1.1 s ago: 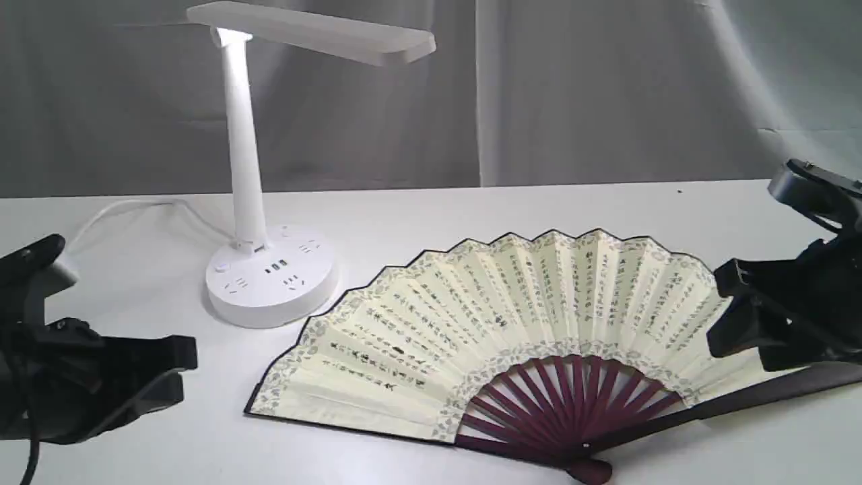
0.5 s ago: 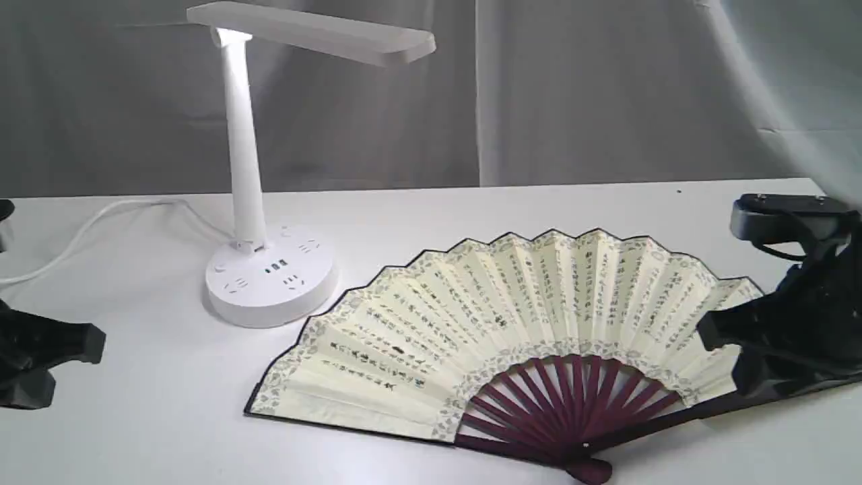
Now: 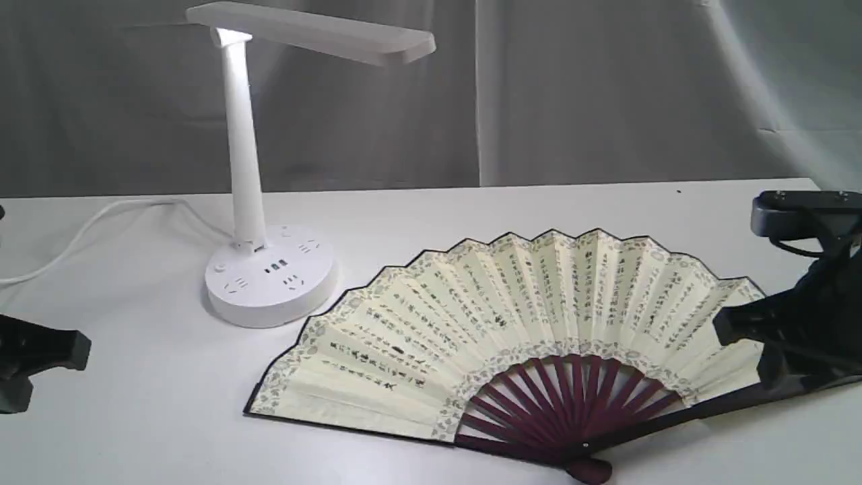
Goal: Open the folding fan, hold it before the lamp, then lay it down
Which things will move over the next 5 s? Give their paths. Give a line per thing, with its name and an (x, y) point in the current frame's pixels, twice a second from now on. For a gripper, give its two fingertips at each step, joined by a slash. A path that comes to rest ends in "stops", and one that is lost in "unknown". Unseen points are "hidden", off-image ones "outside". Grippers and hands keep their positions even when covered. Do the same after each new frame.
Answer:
robot's left gripper: (27, 396)/(27, 396) (56, 384)/(56, 384) (58, 378)/(58, 378) (29, 341)/(29, 341) outside outside outside outside outside outside outside
robot's right gripper: (763, 378)/(801, 379) (811, 333)/(811, 333) (837, 331)/(837, 331) outside outside outside outside outside outside outside outside

